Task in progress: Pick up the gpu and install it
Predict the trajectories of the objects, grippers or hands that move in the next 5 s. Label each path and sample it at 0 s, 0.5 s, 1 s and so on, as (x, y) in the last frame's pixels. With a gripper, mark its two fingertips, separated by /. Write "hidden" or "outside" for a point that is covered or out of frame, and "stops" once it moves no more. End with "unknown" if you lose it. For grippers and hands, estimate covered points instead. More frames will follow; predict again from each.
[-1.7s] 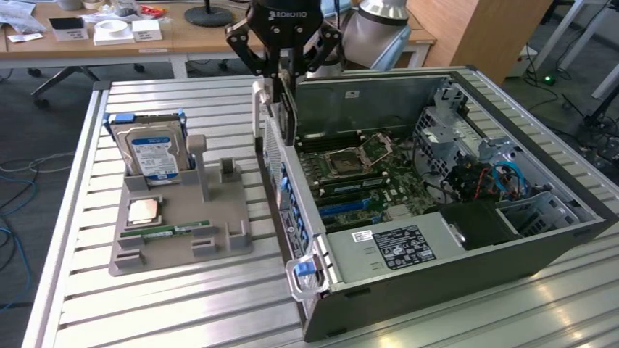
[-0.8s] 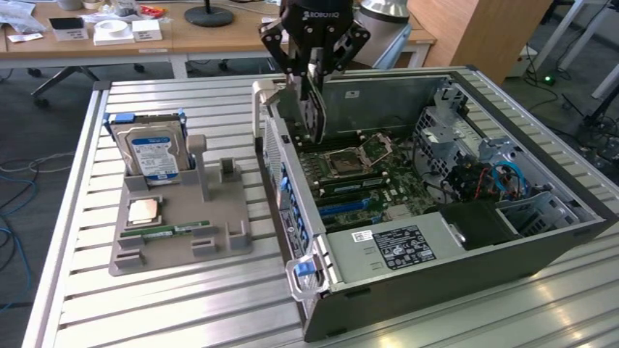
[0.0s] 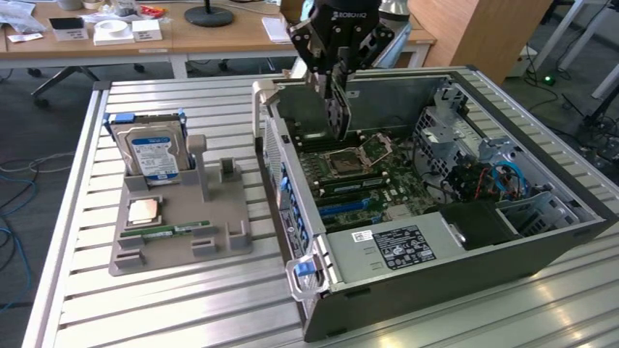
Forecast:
graphics card: (337, 101) (341, 100) (346, 100) (350, 100) (355, 100) (359, 100) (365, 99) (369, 99) (370, 99) (374, 98) (377, 98)
black Robotiq gripper: (329, 92)/(341, 91) (333, 92)/(346, 91) (338, 91)/(350, 90) (342, 91)/(355, 90) (346, 91)/(359, 90) (350, 91)/(363, 90) (357, 91)/(370, 90) (361, 91)/(373, 90) (363, 91)/(375, 90) (366, 90)/(379, 90) (370, 90)/(383, 89)

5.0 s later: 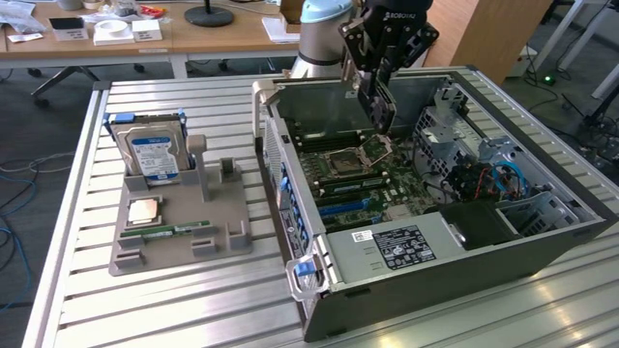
graphics card: (377, 98) (379, 98) (380, 98) (381, 98) (383, 98) (384, 98) (385, 98) (390, 97) (395, 97) (400, 96) (406, 96)
black Robotiq gripper: (370, 90)/(383, 89) (372, 90)/(384, 89) (373, 90)/(386, 89) (375, 90)/(387, 89) (376, 90)/(388, 89) (378, 90)/(390, 89) (379, 90)/(391, 89) (384, 89)/(396, 88) (390, 89)/(401, 88) (395, 88)/(407, 87) (401, 88)/(413, 87)

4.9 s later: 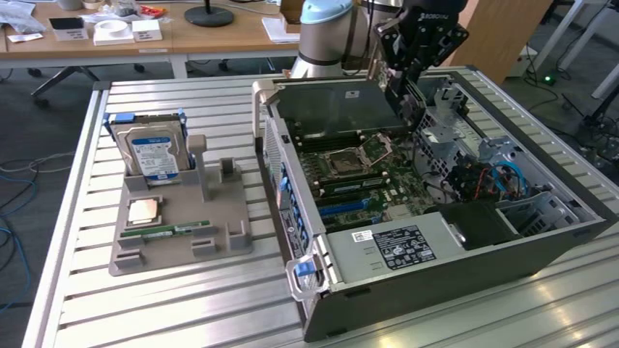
graphics card: (404, 96) (412, 95) (420, 95) (425, 95) (428, 94) (431, 94) (434, 94) (435, 95) (434, 97) stops
black Robotiq gripper: (399, 88)/(411, 87) (408, 88)/(419, 87) (416, 87)/(427, 86) (421, 87)/(432, 86) (424, 87)/(435, 86) (427, 87)/(438, 86) (430, 87)/(441, 86) (431, 88)/(441, 87) (429, 91)/(440, 90) stops

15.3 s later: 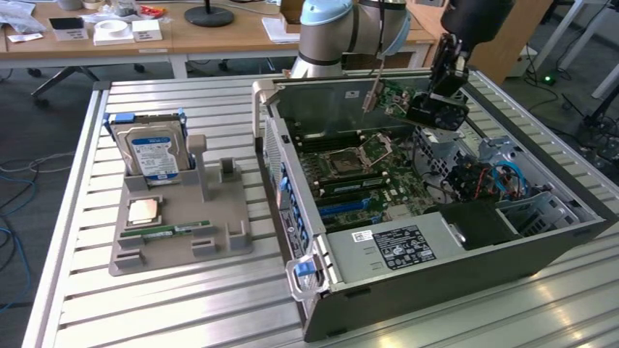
graphics card: (419, 104) (418, 105) (417, 106) (417, 106) (416, 107) (416, 107) (416, 107) (416, 108) (415, 110) (412, 112) (409, 114)

